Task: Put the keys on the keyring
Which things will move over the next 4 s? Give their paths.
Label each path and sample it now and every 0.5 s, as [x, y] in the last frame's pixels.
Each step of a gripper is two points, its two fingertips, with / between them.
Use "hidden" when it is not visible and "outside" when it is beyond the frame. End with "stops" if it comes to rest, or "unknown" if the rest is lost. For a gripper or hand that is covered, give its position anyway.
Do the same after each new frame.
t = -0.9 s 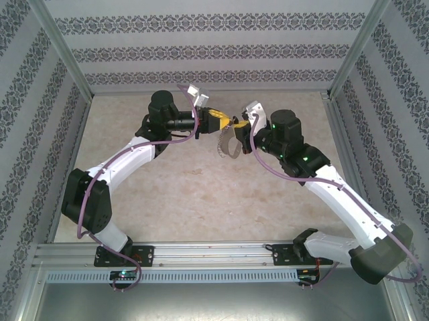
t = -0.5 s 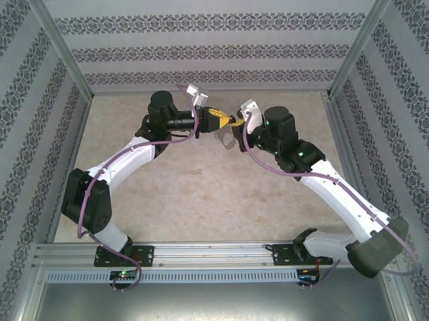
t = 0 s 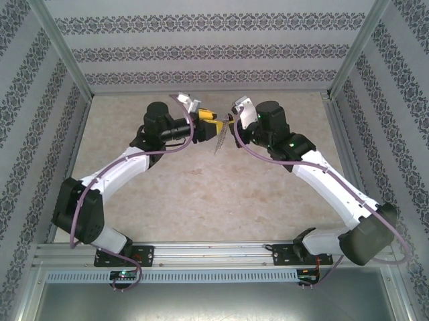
metal keyring plate with rings: [222, 135] [217, 135] [211, 127] [215, 134] [216, 143] stops
black-headed key: [230, 118] [220, 116] hidden hidden hidden [224, 168] stops
robot's left gripper: [216, 116]/[222, 124] [186, 106]/[197, 112] [182, 107]/[193, 112] [184, 108]/[194, 113] [184, 109]/[195, 114] [172, 111]/[191, 117] [127, 126]/[154, 126] [123, 148]/[148, 148] [128, 154]/[151, 156]
robot's right gripper: [231, 124]/[231, 123] [222, 121]/[222, 121] [217, 127]/[218, 127] [228, 152]/[228, 152] [224, 172]/[228, 171] [236, 147]/[256, 144] [284, 129]/[308, 136] [288, 146]/[311, 151] [280, 145]/[303, 147]

